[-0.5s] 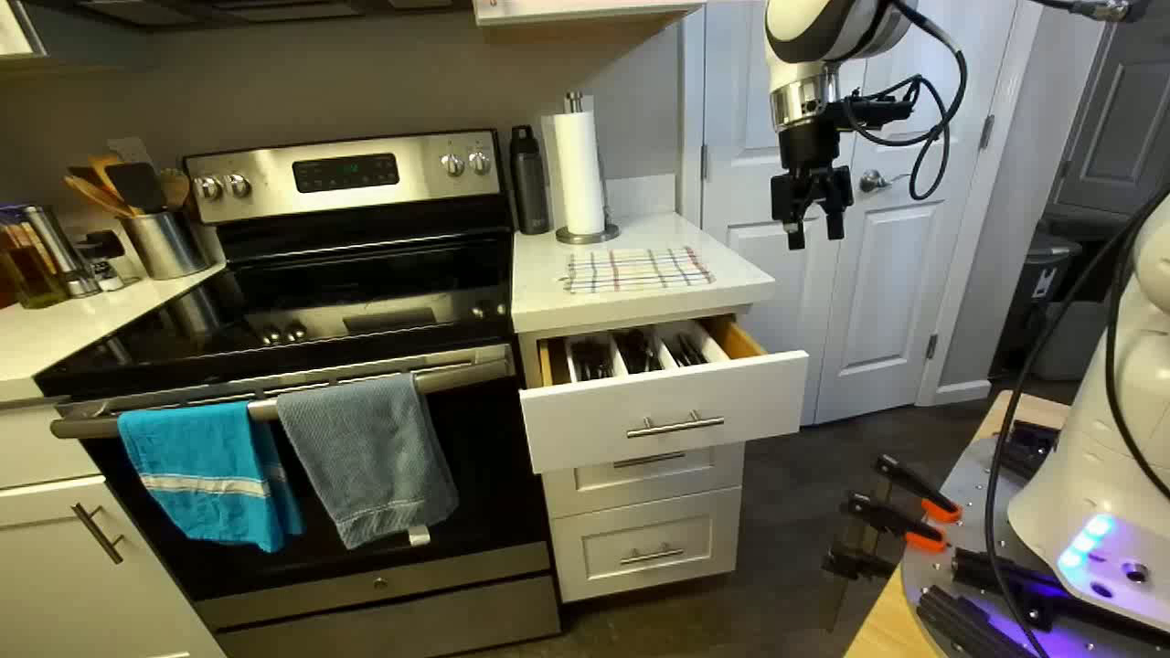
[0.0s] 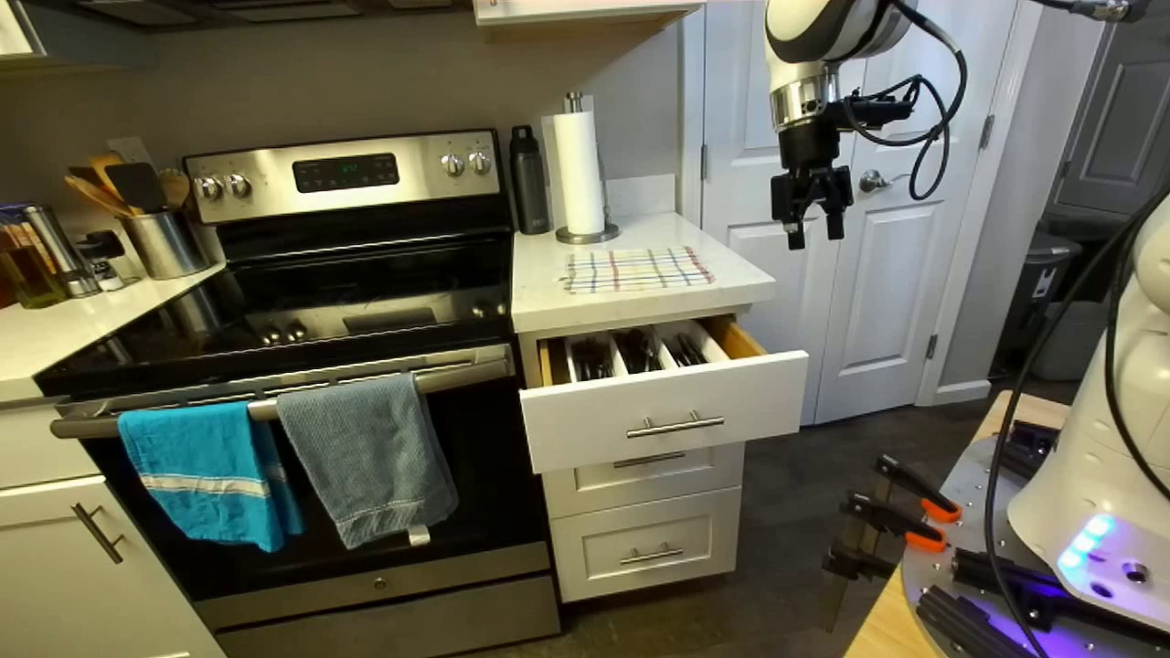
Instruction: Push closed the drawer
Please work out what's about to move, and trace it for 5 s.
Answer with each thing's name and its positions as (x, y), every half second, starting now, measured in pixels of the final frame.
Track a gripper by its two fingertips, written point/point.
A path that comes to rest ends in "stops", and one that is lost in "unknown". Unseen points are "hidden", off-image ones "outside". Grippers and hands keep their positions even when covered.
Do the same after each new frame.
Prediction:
gripper: (837, 240)/(800, 250) (837, 240)/(800, 250) (835, 241)/(798, 251) (806, 277)/(784, 306) (778, 296)/(782, 341) (758, 303)/(769, 352) (758, 303)/(769, 352) (729, 318)/(739, 367) (663, 353)/(675, 406) (621, 342)/(632, 395) (608, 358)/(619, 409)

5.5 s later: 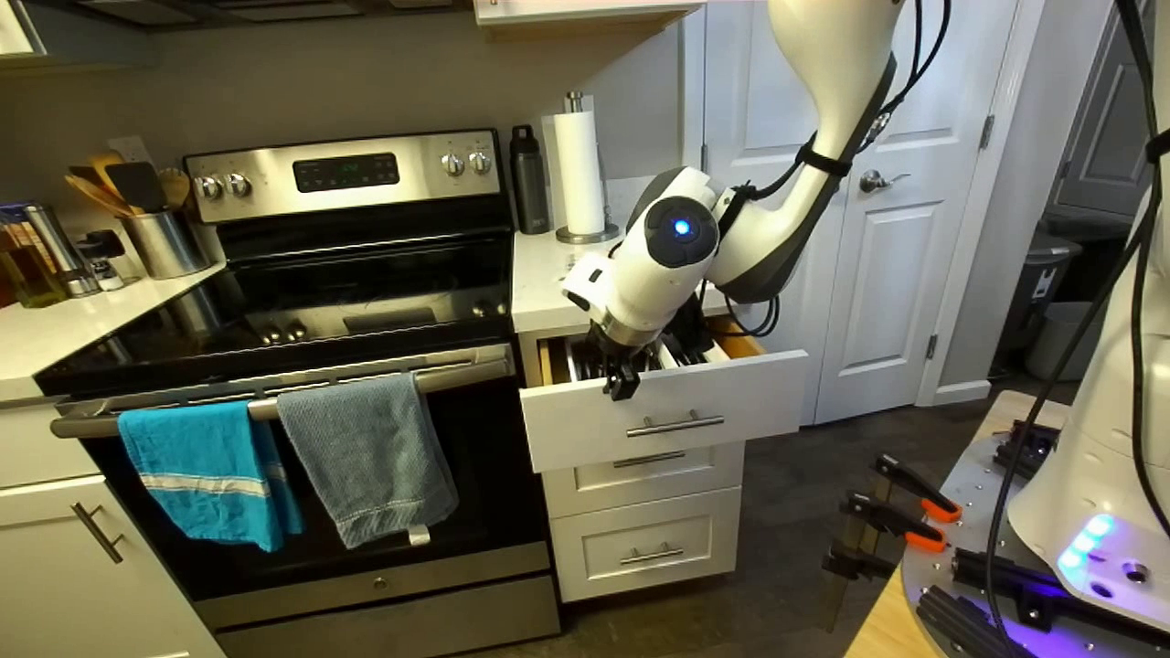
white cutlery drawer: (656, 389) (654, 382) (652, 380) (651, 379) (651, 378) (651, 378) (651, 378) (650, 377) (647, 372) (642, 366) (638, 362)
gripper: (594, 336)/(607, 387) (600, 316)/(613, 366) (652, 258)/(653, 303) (652, 278)/(646, 319) (636, 333)/(639, 380) (627, 342)/(637, 393) (613, 333)/(629, 383) (605, 312)/(620, 361) (620, 313)/(634, 361) (624, 304)/(636, 350) (624, 302)/(635, 348)

